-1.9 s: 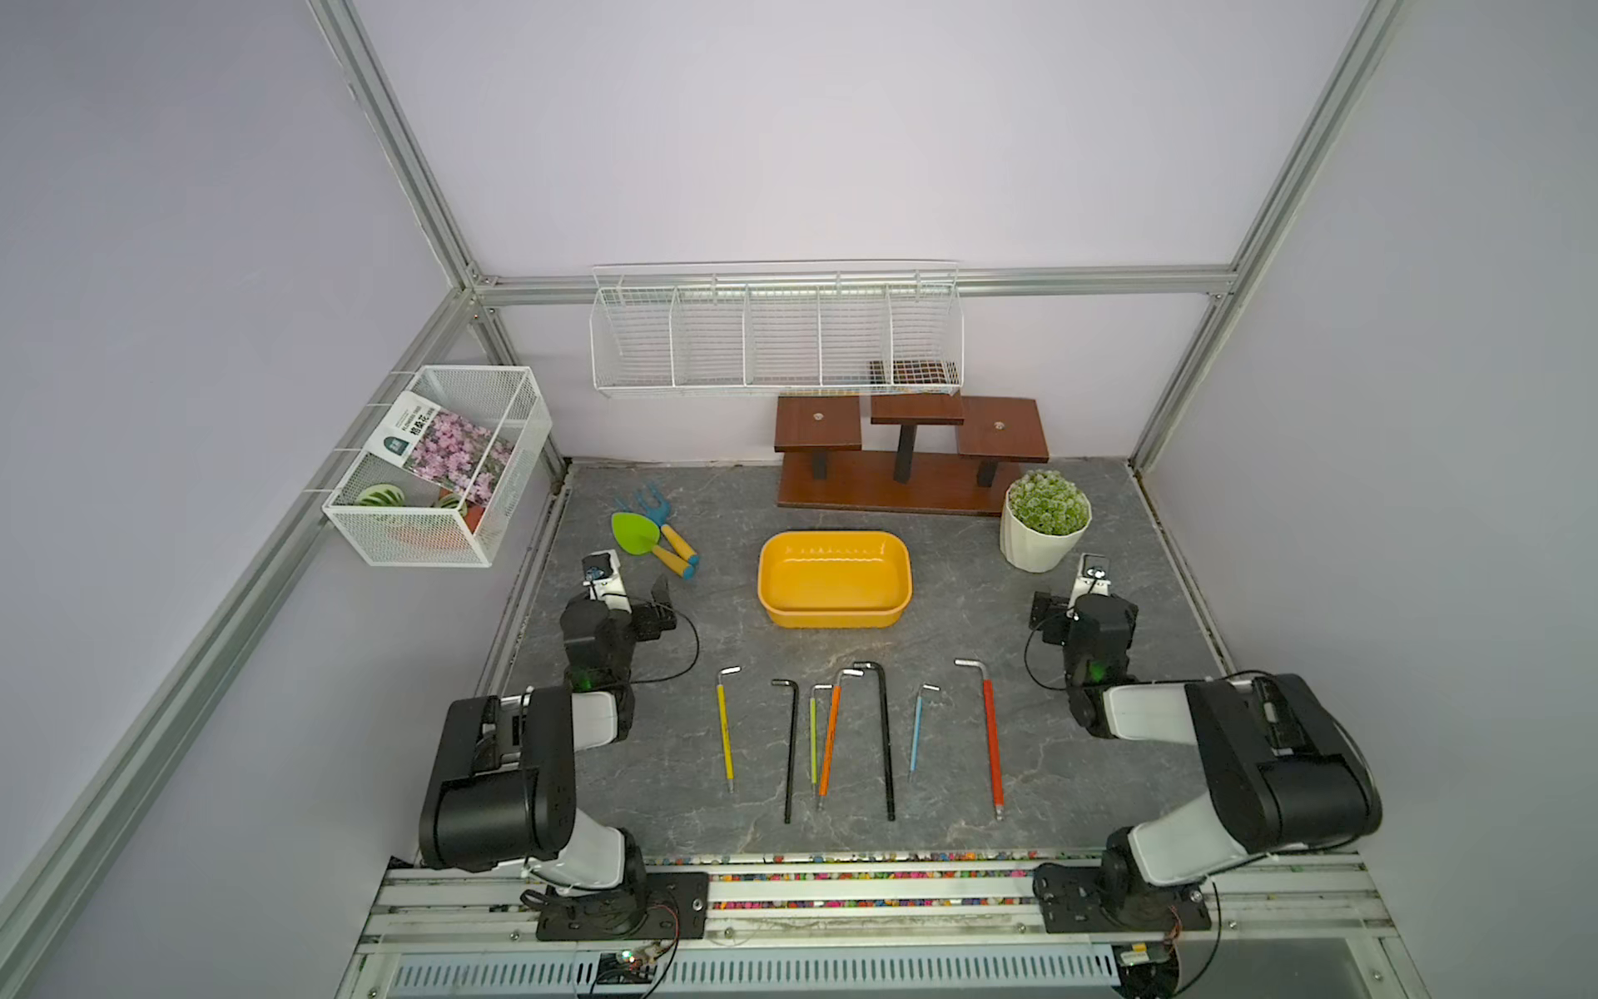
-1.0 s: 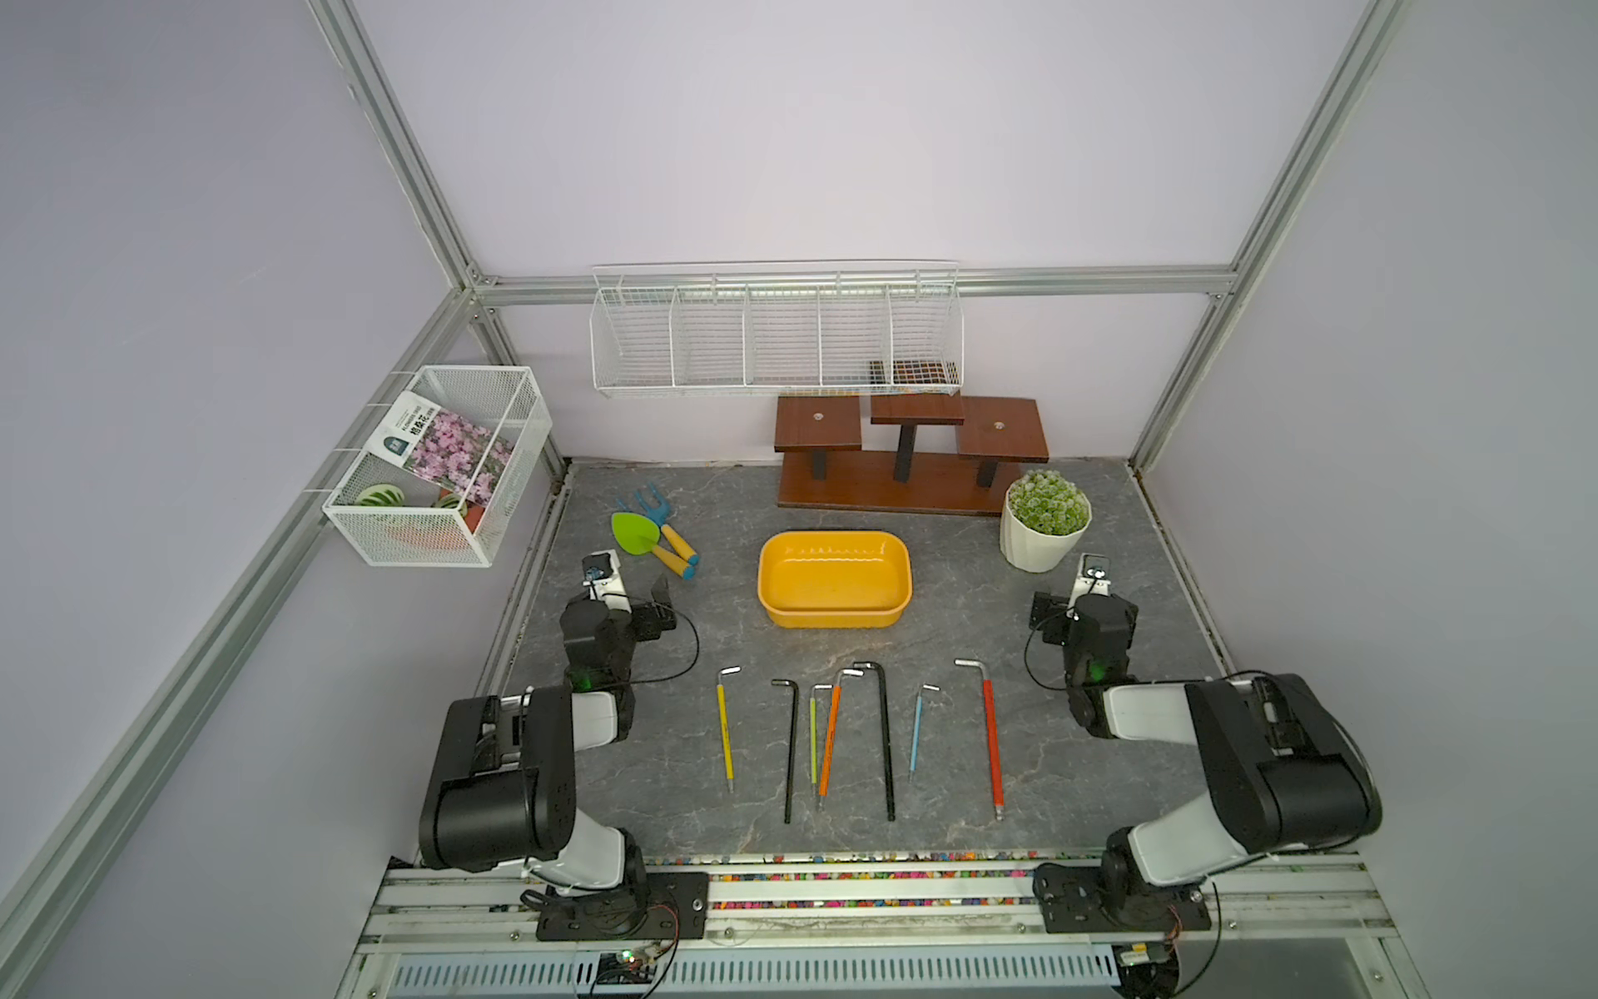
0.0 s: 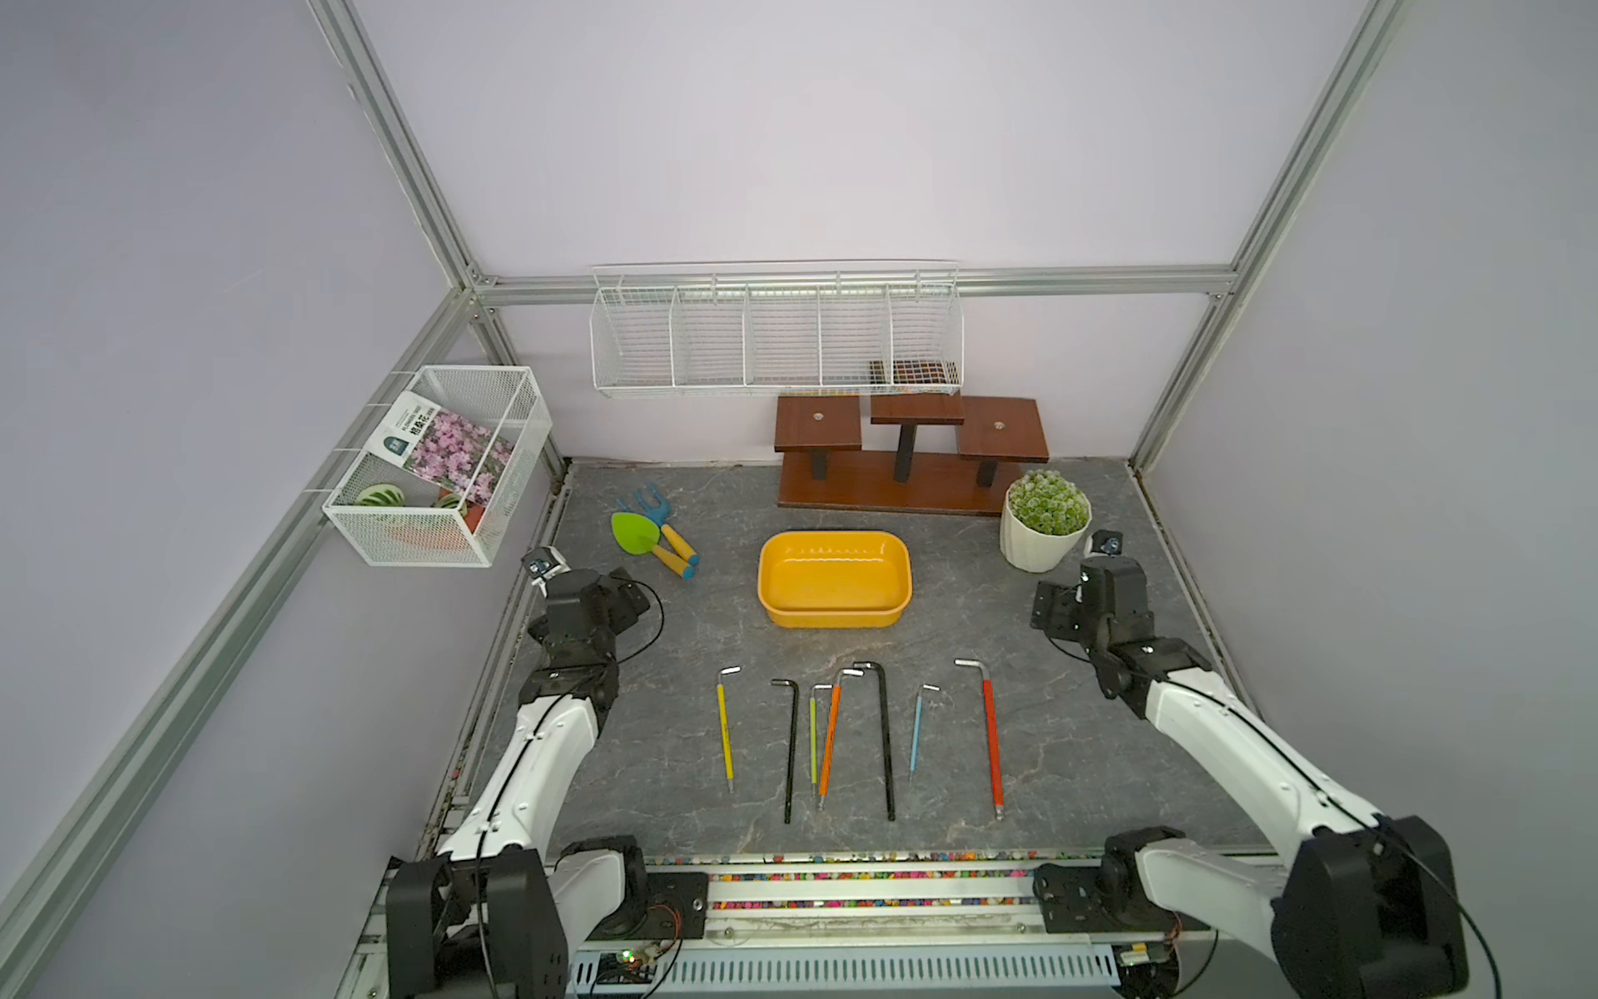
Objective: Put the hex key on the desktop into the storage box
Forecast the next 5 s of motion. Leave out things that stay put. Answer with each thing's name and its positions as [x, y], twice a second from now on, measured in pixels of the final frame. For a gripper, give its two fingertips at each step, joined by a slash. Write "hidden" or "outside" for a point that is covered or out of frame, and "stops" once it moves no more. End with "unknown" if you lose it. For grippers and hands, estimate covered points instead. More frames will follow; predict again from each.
red hex key: [989, 734] [989, 734] [989, 734] [989, 734] [989, 734] [989, 734] [989, 734] [977, 704] [966, 674] [954, 644] [915, 606]
robot's left gripper: [563, 611]/[620, 575] [615, 622]/[668, 589] [651, 616]/[707, 586] [687, 638]/[740, 611] [716, 652]/[771, 634] [709, 653]/[766, 636] [707, 649]/[766, 634] [702, 644]/[762, 631] [694, 622]/[754, 611] [678, 603]/[740, 587] [671, 595]/[729, 573]
robot's right gripper: [1042, 592]/[1106, 602] [1005, 633]/[1065, 641] [978, 667]/[1037, 669] [970, 679]/[1022, 683] [972, 707]/[1019, 711] [969, 717]/[1008, 719] [981, 712]/[995, 713] [984, 713]/[991, 713] [989, 695]/[997, 695] [940, 620]/[947, 618] [876, 563]/[882, 560]

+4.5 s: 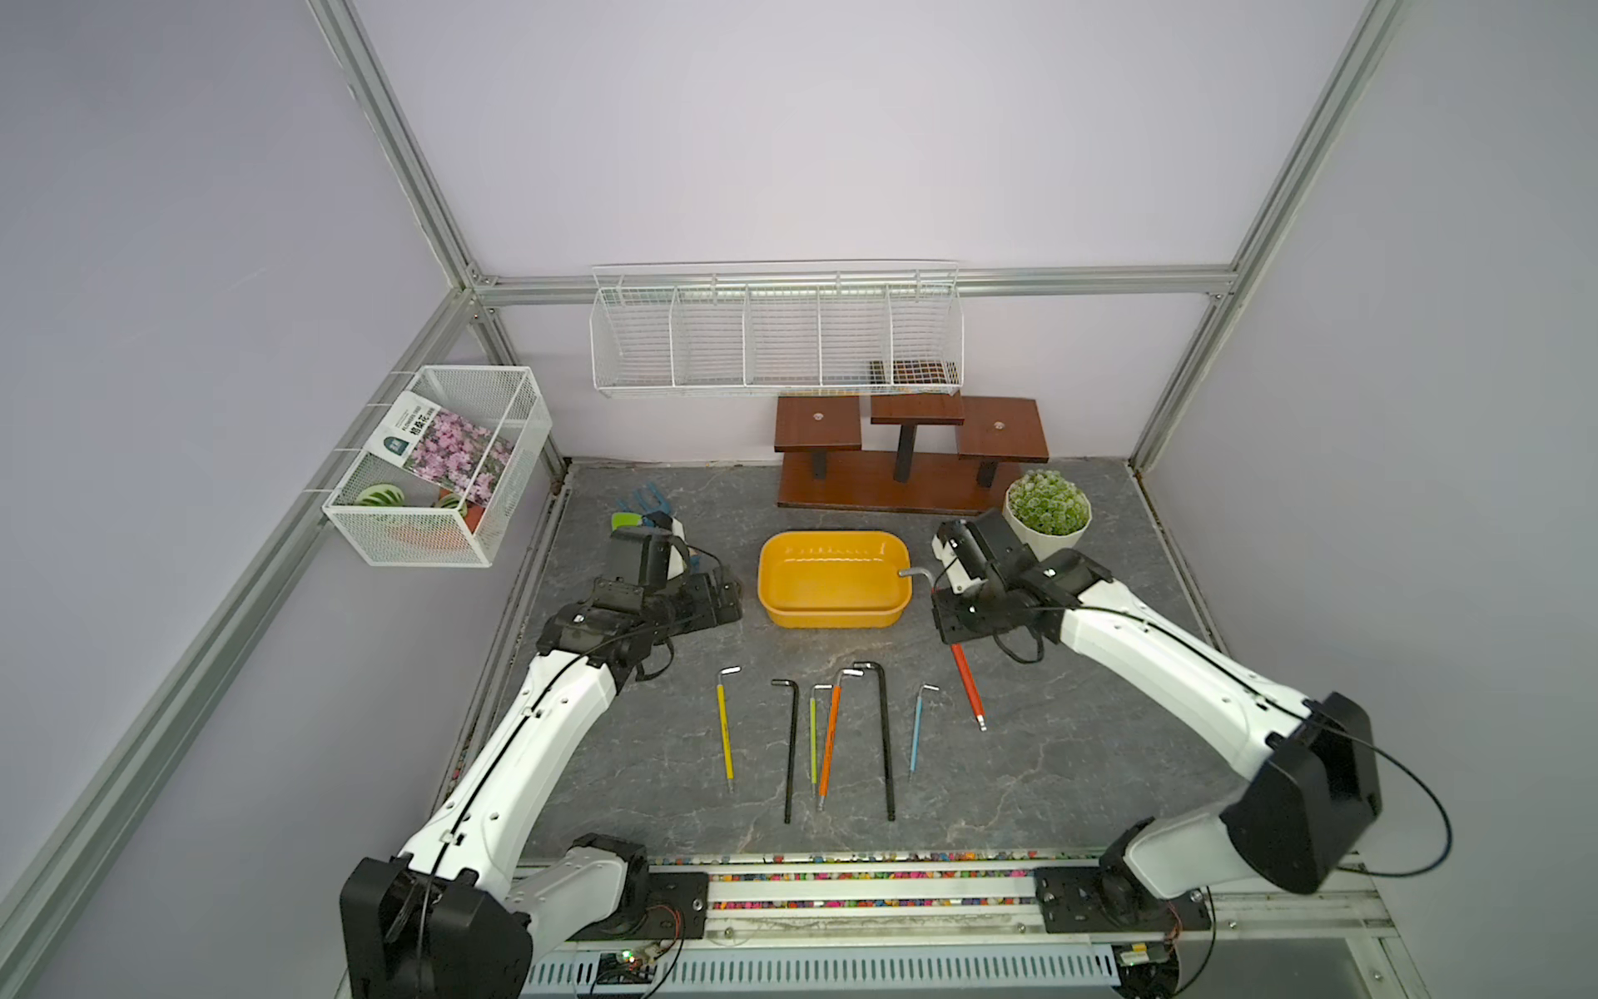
red hex key: [954, 644] [915, 606] [877, 568] [851, 548] [844, 558] [831, 578] stops
robot's left gripper: [678, 603]/[740, 587] [671, 595]/[729, 573] [653, 593]/[711, 569] [656, 594]/[713, 569] [658, 595]/[714, 570] [656, 595]/[713, 570] [657, 596]/[714, 572] [685, 614]/[737, 589] [699, 639]/[751, 616] stops
robot's right gripper: [940, 620]/[947, 618] [876, 563]/[882, 560] [844, 535]/[849, 531] [826, 534]/[830, 530] [819, 543]/[823, 539] [816, 557]/[826, 543] [818, 549]/[839, 531] [864, 578]/[901, 564] [914, 650]/[956, 642] [910, 700]/[959, 692] [902, 723]/[946, 717]

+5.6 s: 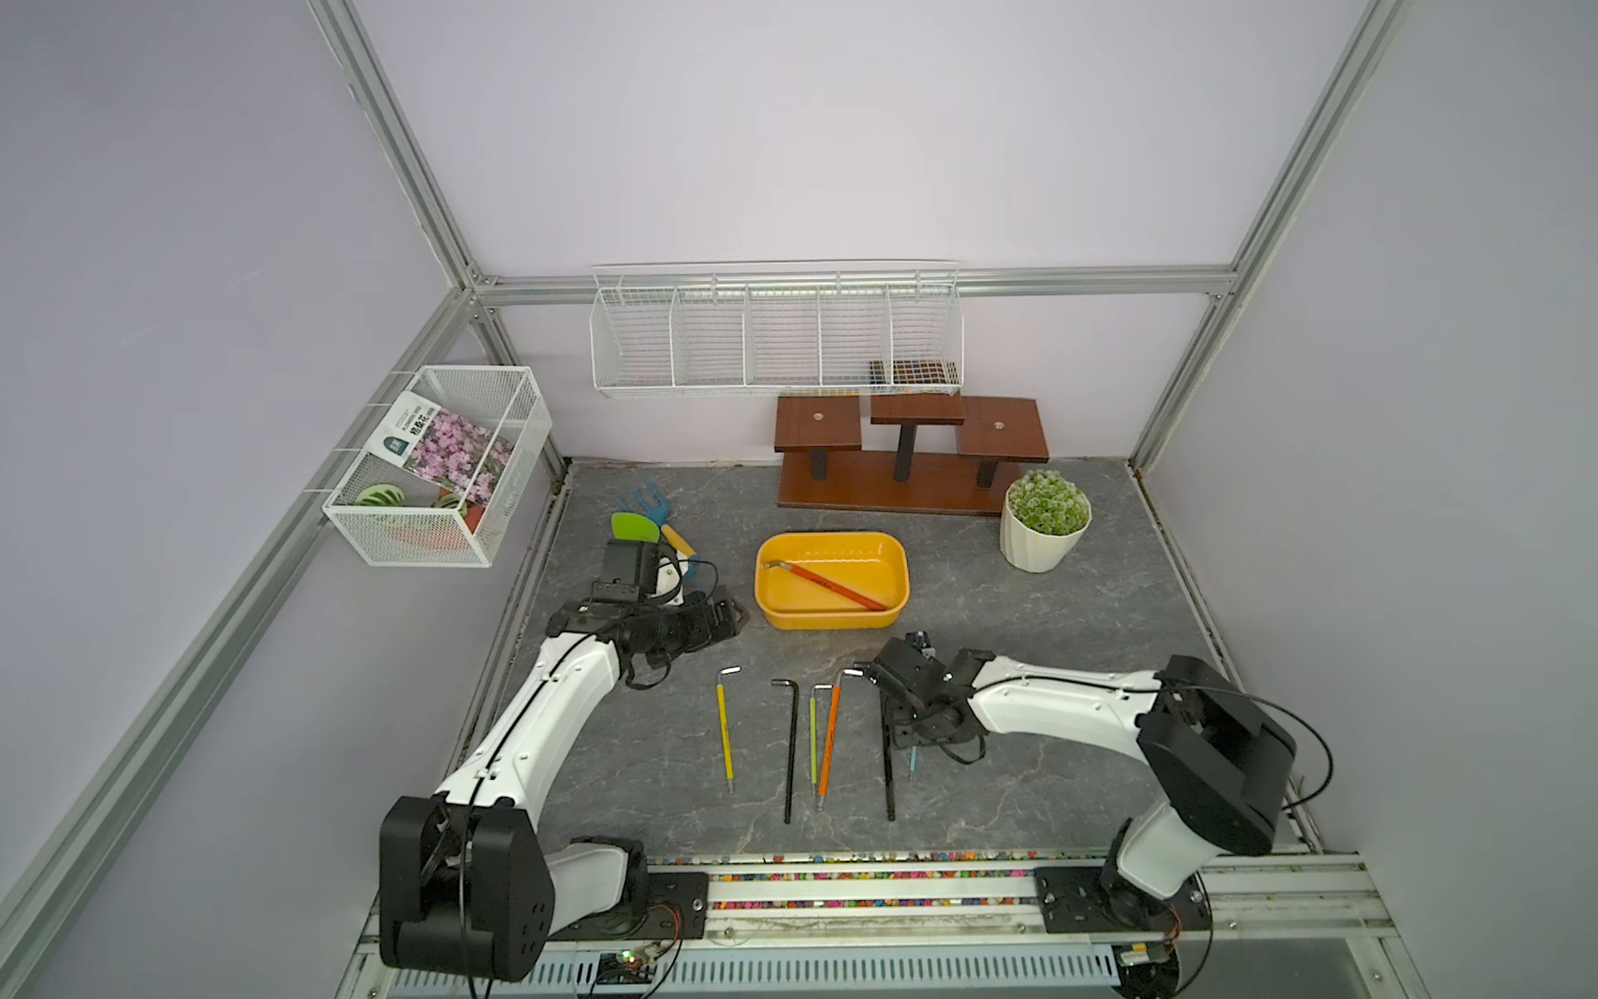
small blue hex key: [916, 727] [919, 729] [919, 729] [921, 731] [934, 737] [941, 726] [927, 696] [903, 660] [872, 629] [832, 608] [815, 601]
robot's left gripper: [694, 640]/[747, 616] [694, 640]/[747, 616] [695, 640]/[748, 616] [695, 640]/[748, 617] [692, 641]/[746, 618] [689, 635]/[744, 612] [699, 609]/[752, 588] [696, 606]/[749, 585] [685, 605]/[735, 579] stops
robot's right gripper: [900, 729]/[938, 724] [916, 730]/[955, 726] [907, 729]/[940, 727] [913, 723]/[921, 723] [940, 732]/[943, 731] [938, 708]/[942, 707] [923, 679]/[927, 678] [900, 647]/[903, 646] [861, 615]/[864, 614] [824, 600]/[826, 598] [805, 597]/[807, 596]

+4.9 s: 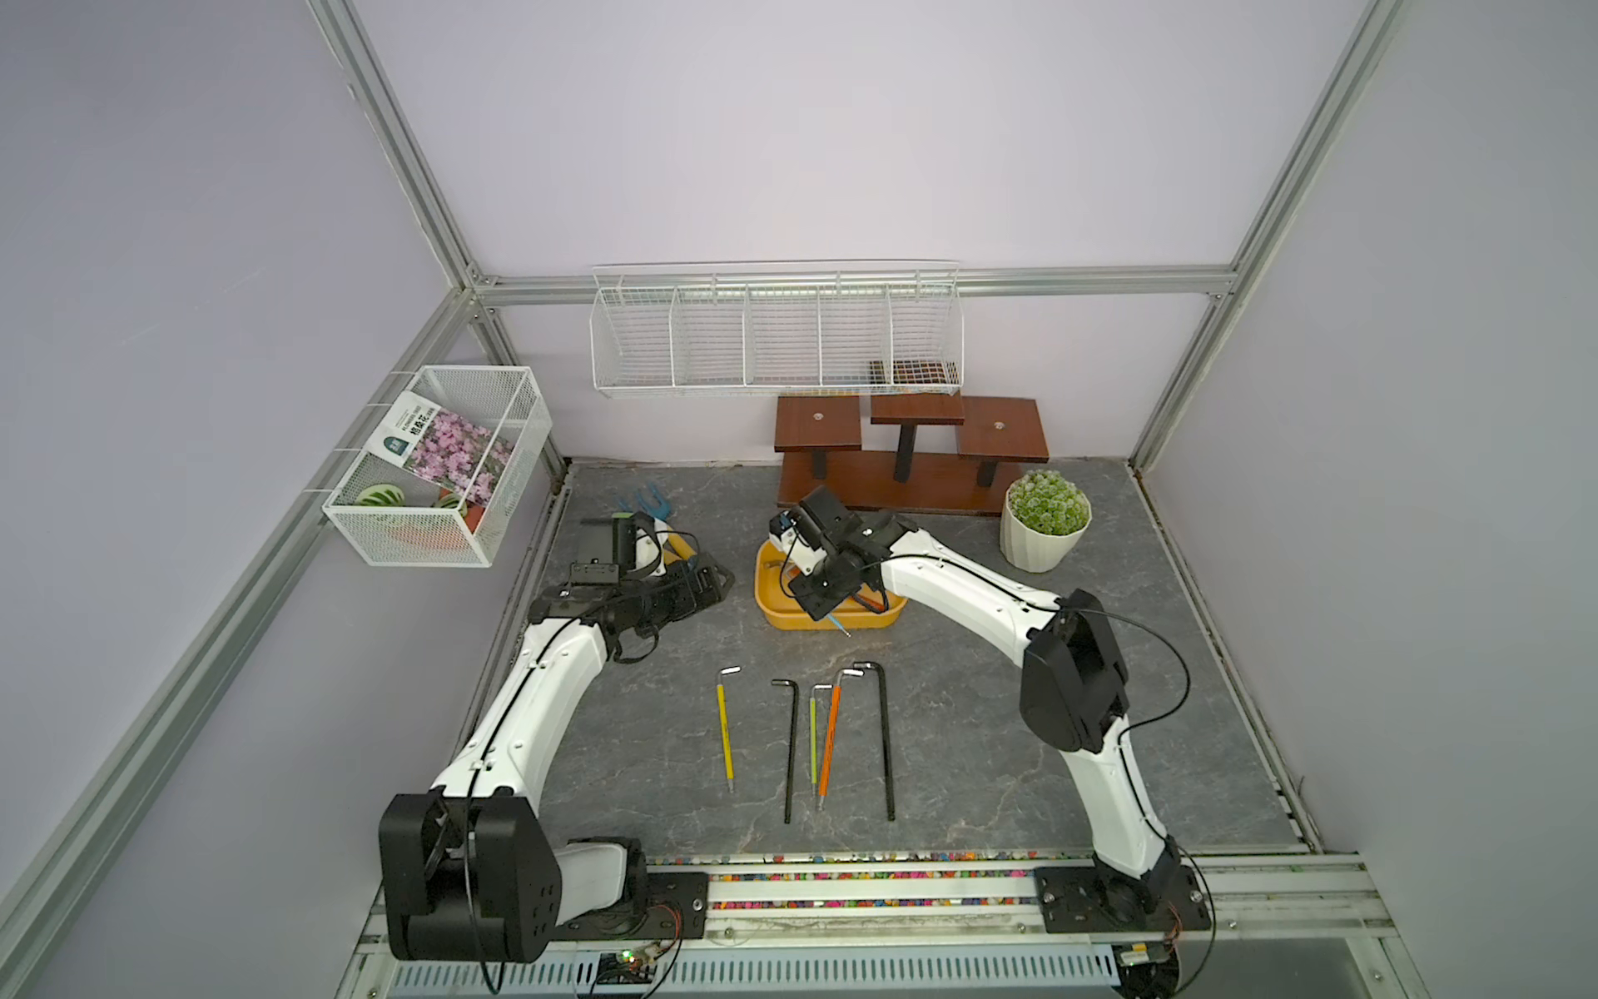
large black hex key: [884, 737] [884, 737] [884, 737] [884, 737] [884, 737] [884, 737] [884, 737] [884, 737] [886, 737] [905, 733] [919, 712]
robot's right gripper: [807, 597]/[809, 595] [804, 589]/[806, 587] [823, 580]/[829, 575] [822, 577]/[848, 558] [856, 621]/[889, 603] [863, 688]/[898, 674] [849, 708]/[883, 697] [866, 720]/[900, 711] [880, 716]/[892, 713] [897, 714]/[904, 712] [909, 686]/[915, 685]

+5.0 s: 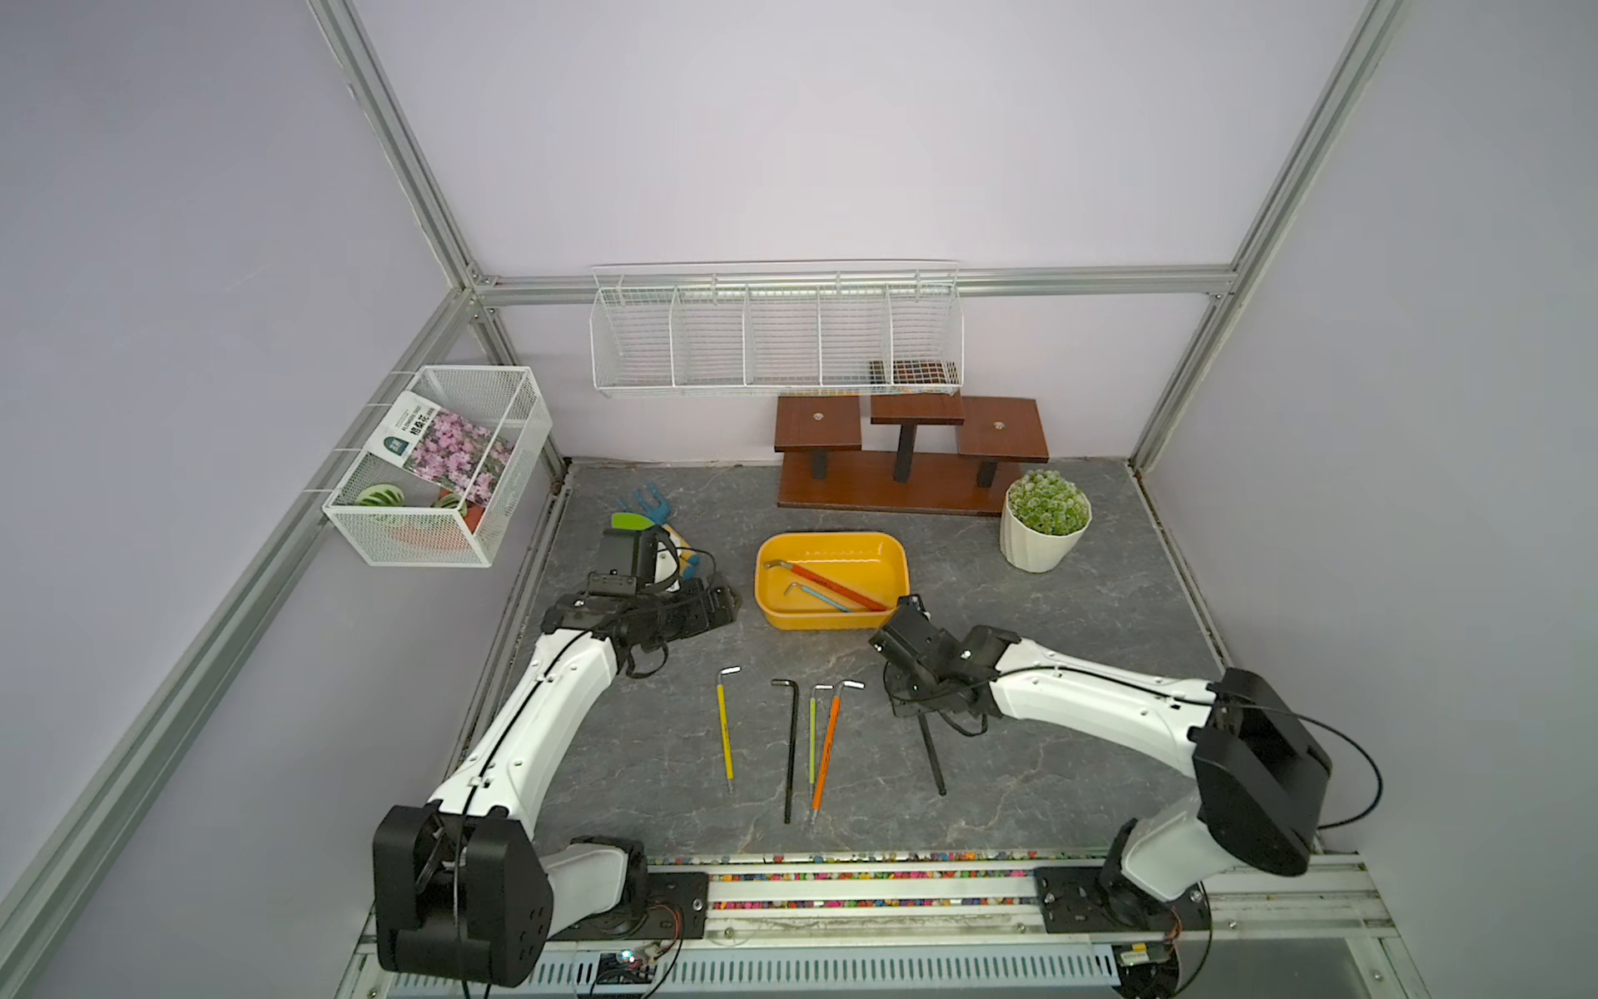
large black hex key: [919, 712] [920, 689] [894, 648] [859, 611] [841, 584] [841, 569] [836, 578] stops
robot's right gripper: [909, 686]/[915, 685] [907, 661]/[913, 659] [883, 630]/[889, 627] [845, 595]/[850, 592] [819, 573]/[824, 569] [828, 561]/[832, 556] [825, 571]/[829, 566] [814, 577]/[833, 557] [854, 582]/[886, 569] [833, 681]/[870, 671] [818, 703]/[852, 696]

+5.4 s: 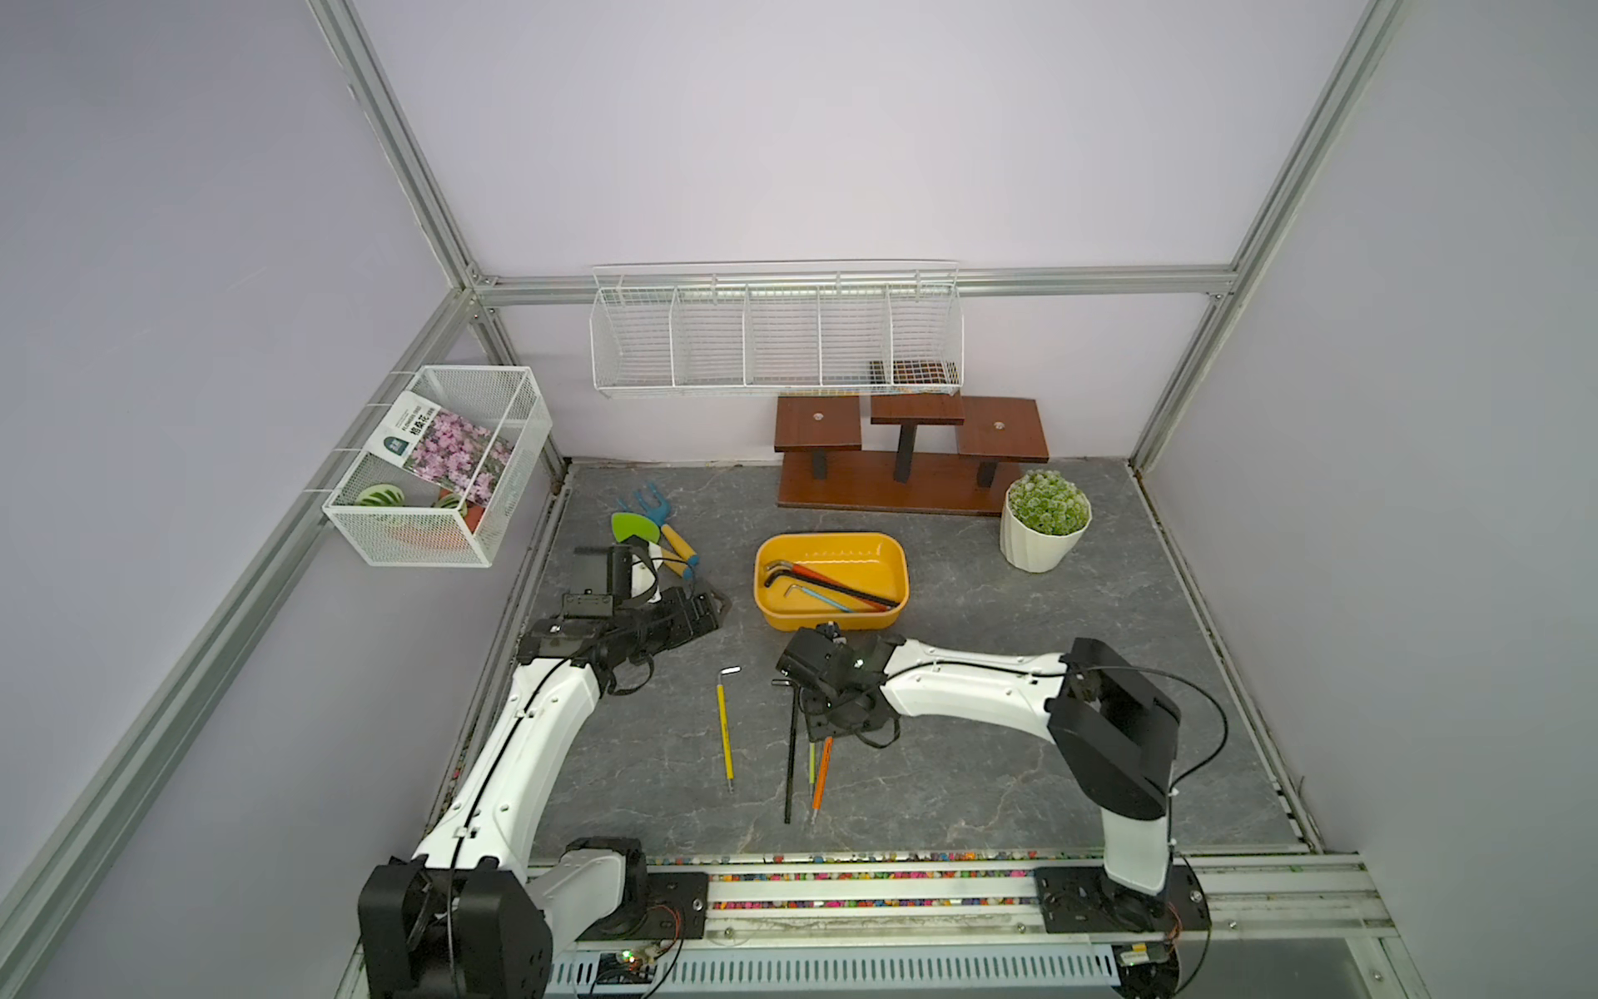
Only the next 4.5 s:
orange hex key: [829, 747] [839, 746] [861, 741] [881, 732] [864, 611] [836, 548] [818, 568] [821, 589] stops
robot's right gripper: [815, 723]/[850, 716] [836, 725]/[870, 718] [853, 721]/[881, 717] [872, 709]/[879, 708] [844, 566]/[850, 564] [813, 539]/[817, 535] [810, 549]/[814, 543] [804, 576]/[821, 558] [811, 658]/[840, 646] [799, 729]/[828, 719]

